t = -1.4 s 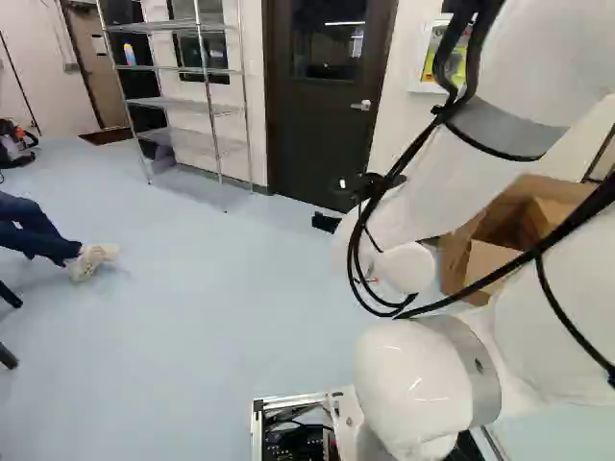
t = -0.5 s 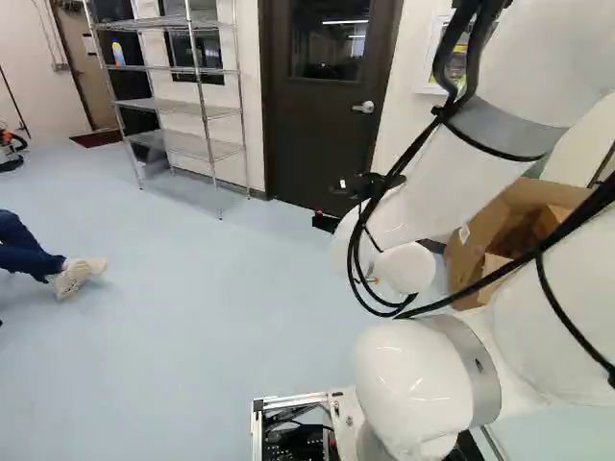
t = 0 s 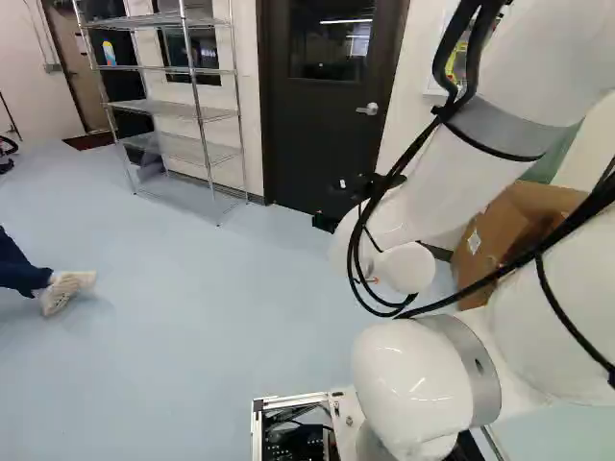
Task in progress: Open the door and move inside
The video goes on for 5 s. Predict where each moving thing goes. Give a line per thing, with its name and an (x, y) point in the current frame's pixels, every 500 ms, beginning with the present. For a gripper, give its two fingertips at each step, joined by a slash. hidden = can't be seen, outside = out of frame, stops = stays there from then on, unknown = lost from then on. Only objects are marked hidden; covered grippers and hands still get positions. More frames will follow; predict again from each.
dark door with window and lever handle: (326, 104) (323, 106) (320, 109) (313, 112) (295, 117) (275, 120) (256, 124) (245, 128) (246, 132) (249, 136) (252, 141)

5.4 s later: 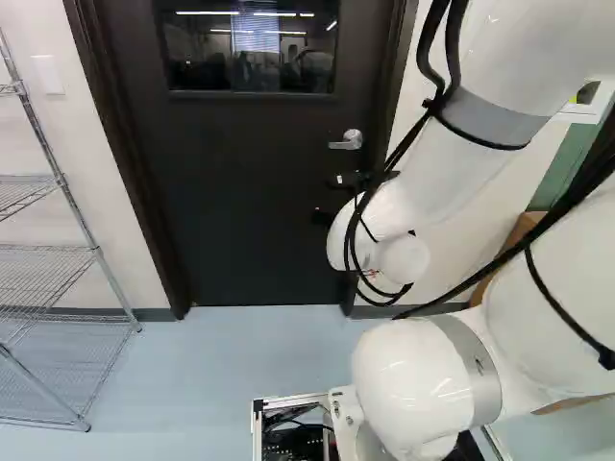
robot's right gripper: (317, 207)/(358, 205) (313, 190)/(353, 189) (305, 174)/(344, 172) (298, 159)/(336, 157) (295, 145)/(333, 144) (295, 136)/(333, 135) (295, 141)/(332, 140) (295, 133)/(331, 133) (294, 142)/(330, 142) (294, 152)/(329, 152) (294, 162)/(328, 161)

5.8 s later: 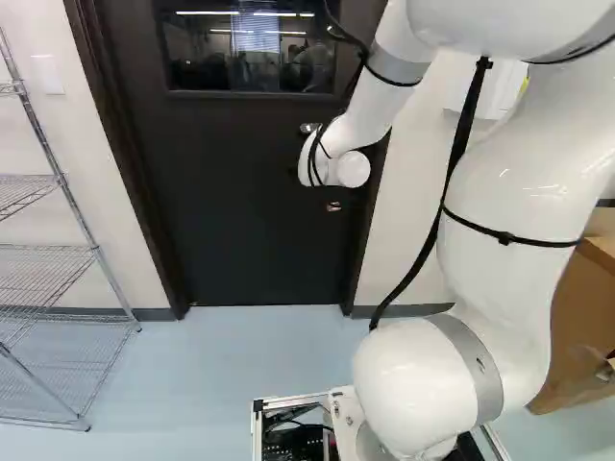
robot's right gripper: (295, 168)/(330, 167) (299, 164)/(337, 163) (302, 156)/(341, 155) (303, 144)/(343, 144) (304, 133)/(344, 133) (306, 130)/(344, 131) (306, 136)/(342, 137) (306, 147)/(341, 147) (305, 157)/(340, 157) (305, 166)/(339, 166) (308, 167)/(342, 169)

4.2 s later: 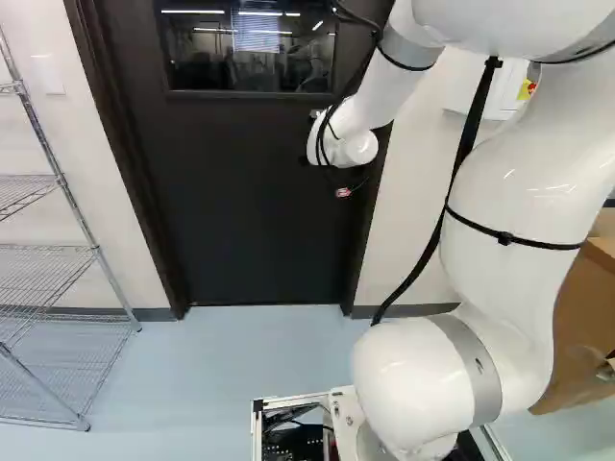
dark door with window and lever handle: (254, 142) (254, 141) (254, 141) (254, 141) (253, 139) (251, 137) (249, 135) (247, 134) stops
robot's right gripper: (305, 160)/(340, 160) (305, 168)/(339, 167) (309, 164)/(343, 169) (313, 158)/(344, 168) (308, 153)/(337, 164) (303, 150)/(331, 160) (297, 147)/(324, 156) (280, 146)/(308, 150) (273, 146)/(301, 148) (273, 149)/(302, 151) (273, 153)/(304, 154)

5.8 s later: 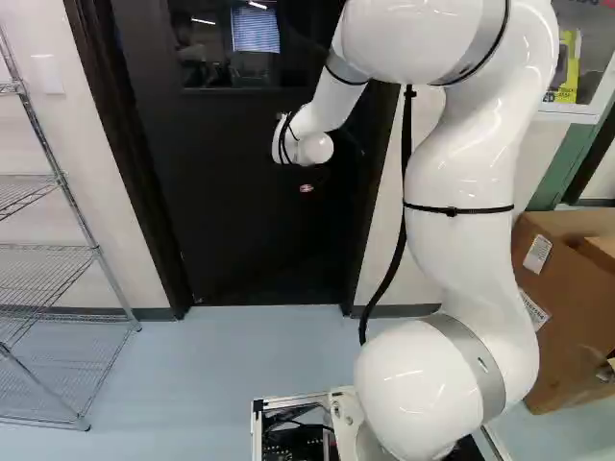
dark door with window and lever handle: (242, 132) (242, 132) (242, 132) (242, 132) (242, 132) (242, 132) (242, 132) (244, 133) (248, 136) (254, 139) (261, 142)
robot's right gripper: (273, 159)/(306, 159) (271, 159)/(305, 157) (272, 160)/(307, 156) (271, 164)/(308, 157) (276, 170)/(315, 162) (290, 172)/(329, 165) stops

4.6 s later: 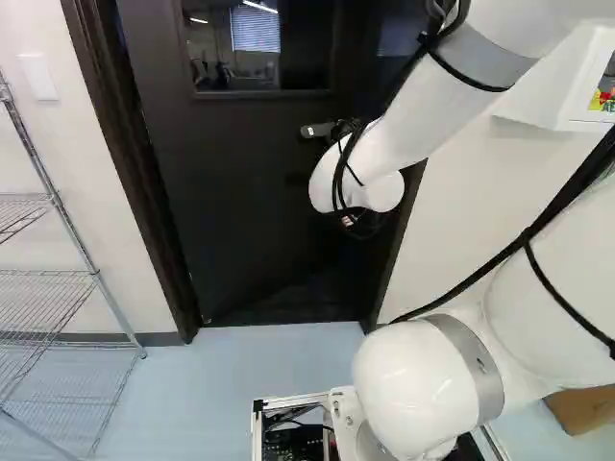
dark door with window and lever handle: (256, 139) (263, 143) (266, 147) (255, 152) (259, 156) (260, 157) (259, 156) (256, 155) (247, 152) (239, 149) (234, 147)
robot's right gripper: (290, 172)/(329, 165) (290, 172)/(329, 165) (290, 172)/(329, 165) (290, 172)/(329, 165) (290, 172)/(329, 165) (289, 172)/(329, 165) (285, 165)/(323, 161) (277, 161)/(313, 157) (268, 158)/(303, 153) (257, 158)/(291, 151) (245, 157)/(278, 147)

